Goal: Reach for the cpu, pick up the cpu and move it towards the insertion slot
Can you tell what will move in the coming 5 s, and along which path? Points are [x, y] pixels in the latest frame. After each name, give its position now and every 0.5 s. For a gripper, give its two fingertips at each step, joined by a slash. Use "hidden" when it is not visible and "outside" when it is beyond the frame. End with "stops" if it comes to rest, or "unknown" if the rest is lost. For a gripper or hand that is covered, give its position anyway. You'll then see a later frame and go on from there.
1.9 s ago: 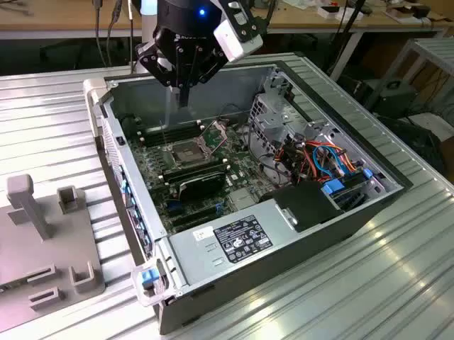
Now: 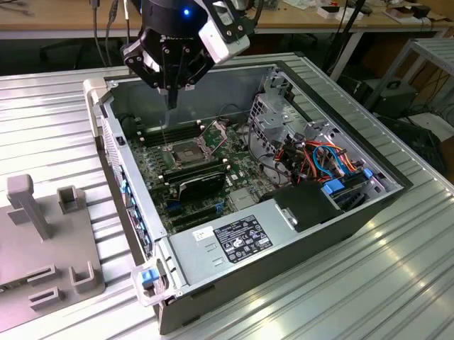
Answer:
gripper: [173, 110]/[173, 110] [168, 111]/[168, 111] [164, 112]/[163, 112] [160, 112]/[160, 112] [156, 113]/[155, 113] [150, 114]/[150, 114] [146, 115]/[145, 115] [139, 116]/[139, 116] [132, 117]/[132, 117] [127, 118]/[127, 118] [122, 119]/[122, 119]

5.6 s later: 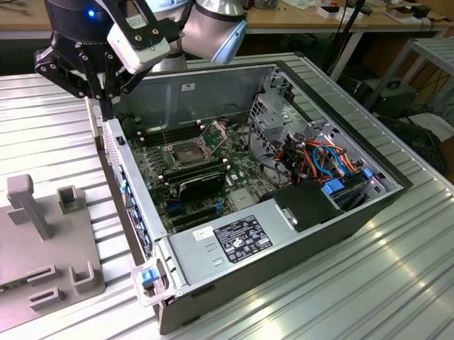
gripper: [111, 121]/[111, 121] [98, 123]/[98, 123] [83, 127]/[83, 127] [74, 129]/[73, 129] [62, 132]/[61, 132] [52, 134]/[52, 134] [41, 137]/[40, 137] [30, 140]/[29, 140] [18, 142]/[18, 142] [6, 145]/[6, 145] [6, 145]/[5, 145]

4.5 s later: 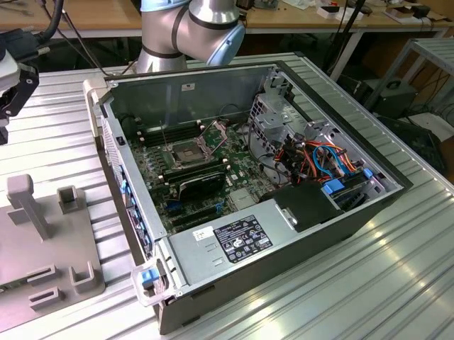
gripper: [6, 145]/[6, 145] [6, 145]/[5, 145] outside outside outside outside outside outside outside stops

